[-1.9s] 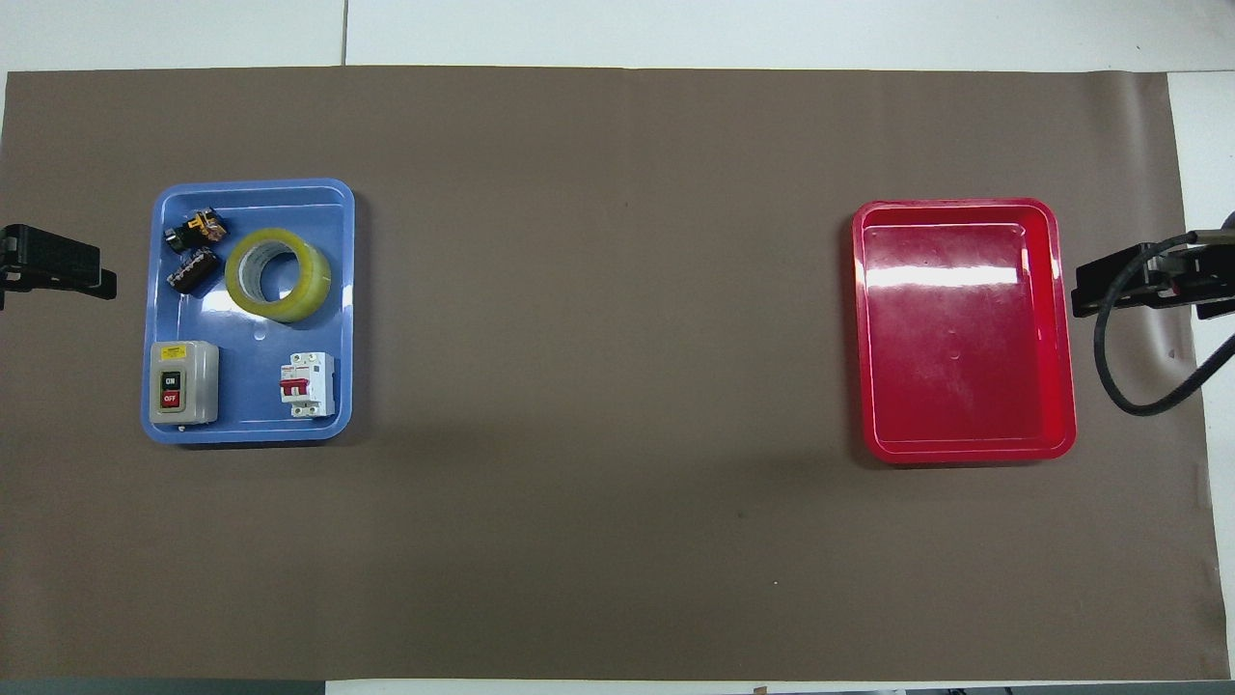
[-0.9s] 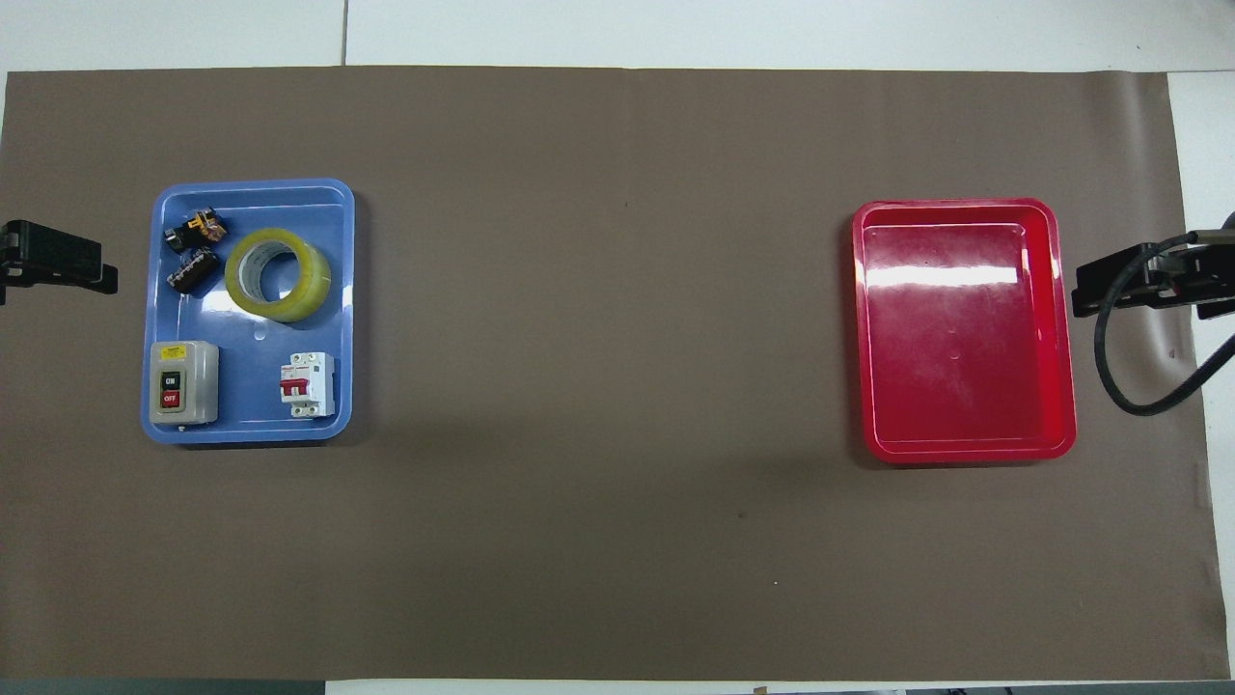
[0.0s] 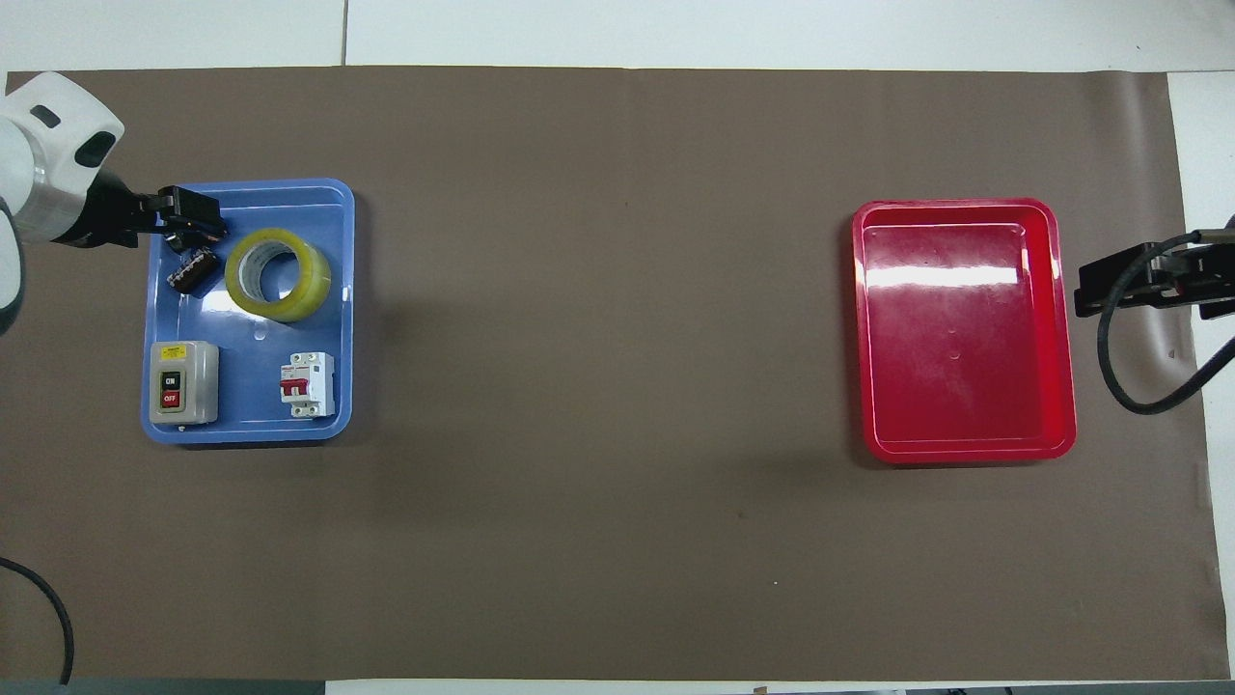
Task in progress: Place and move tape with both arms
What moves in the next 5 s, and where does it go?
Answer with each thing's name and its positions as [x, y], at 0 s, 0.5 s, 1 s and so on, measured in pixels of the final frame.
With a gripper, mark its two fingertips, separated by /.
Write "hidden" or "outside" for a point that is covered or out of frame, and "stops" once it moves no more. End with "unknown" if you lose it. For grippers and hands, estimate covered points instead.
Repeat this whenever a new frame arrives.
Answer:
yellow tape roll: [278, 274] [278, 274] [278, 274] [279, 277] [292, 260] [431, 266] [552, 297] [598, 322] stops
robot's left gripper: [208, 222]/[126, 232] [230, 240]/[158, 253] [252, 264]/[191, 274] [248, 278]/[232, 281] [219, 262]/[202, 264] [409, 267]/[393, 272] [549, 304]/[533, 310] [573, 320]/[549, 327] [561, 279]/[493, 304] [428, 248]/[349, 271] [275, 262]/[183, 278]
robot's right gripper: [1206, 304]/[1087, 302] [1207, 304]/[1088, 302] [1210, 304]/[1091, 301] [1210, 304]/[1091, 301] [1210, 304]/[1091, 301] [1210, 304]/[1091, 301] [1210, 304]/[1091, 301] [1210, 304]/[1091, 301] [1171, 295]/[1056, 296] [904, 265]/[813, 280] [736, 299]/[660, 312]

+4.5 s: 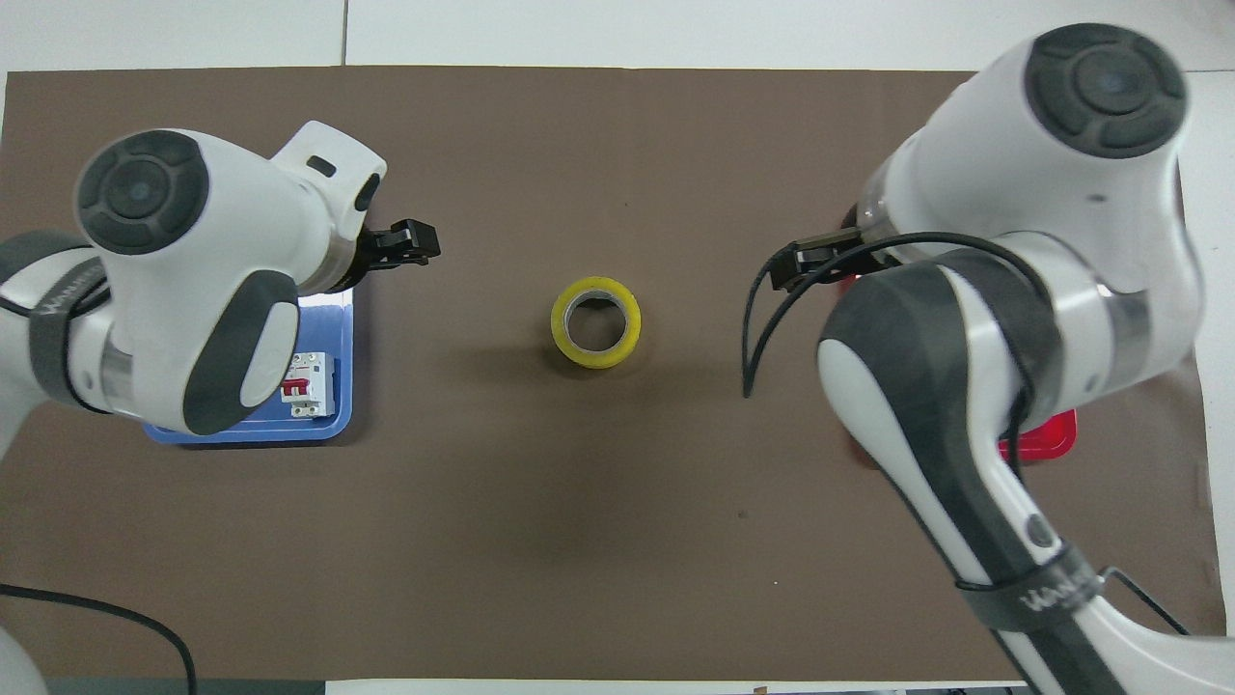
yellow tape roll: [596, 322] [596, 322] [596, 322] [596, 322] [596, 325] [608, 311] [680, 259] [870, 259] [973, 302] [968, 338] [960, 340]
robot's left gripper: [415, 248]/[336, 271] [266, 262]/[173, 277] [184, 257]/[82, 271] [154, 264]/[51, 277] [142, 271]/[40, 281] [143, 273]/[41, 283] [134, 284]/[29, 294] [112, 288]/[7, 296] stops
robot's right gripper: [883, 265]/[794, 280] [726, 302]/[650, 314] [661, 306]/[593, 319] [659, 315]/[596, 329] [642, 318]/[612, 325] [639, 319]/[624, 323] [727, 243]/[708, 246] [941, 235]/[922, 241] [1017, 290]/[1002, 297] [1001, 321]/[986, 328] [995, 317]/[981, 324]

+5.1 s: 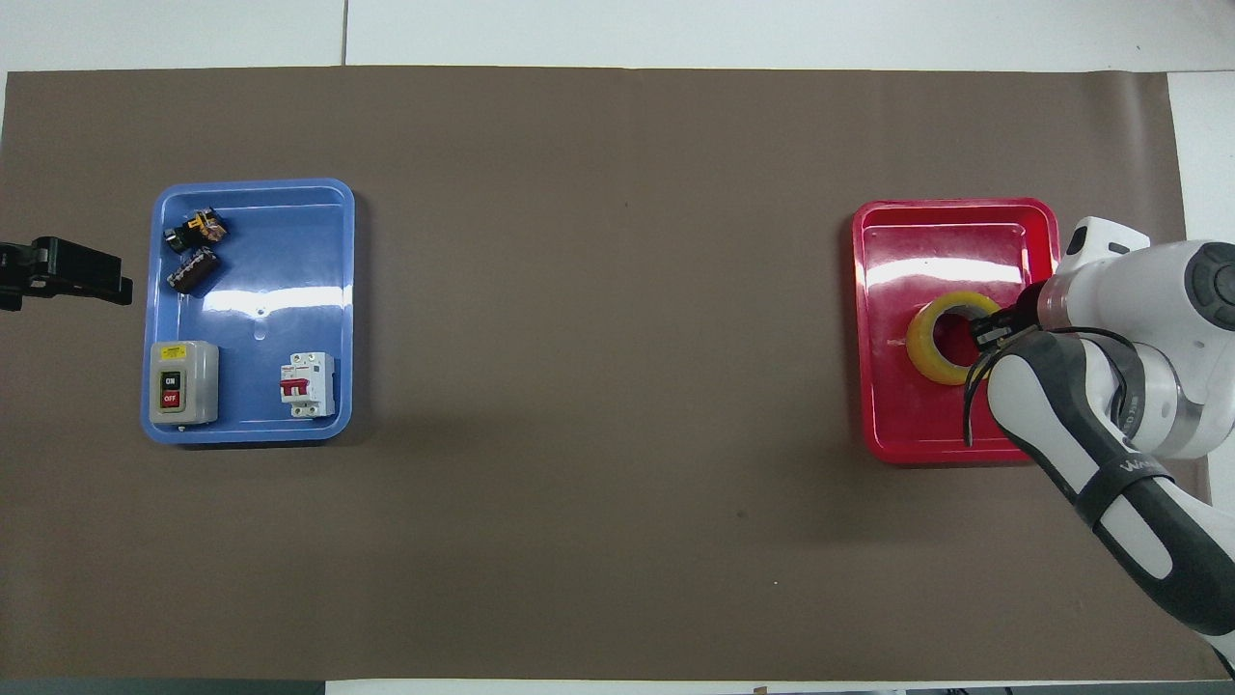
robot's right gripper: [997, 316]/[978, 325] [1022, 280]/[954, 306] [1038, 246]/[951, 251] [1185, 291]/[1080, 281] outside/[1131, 314] outside/[1129, 320] outside/[1126, 320] stops

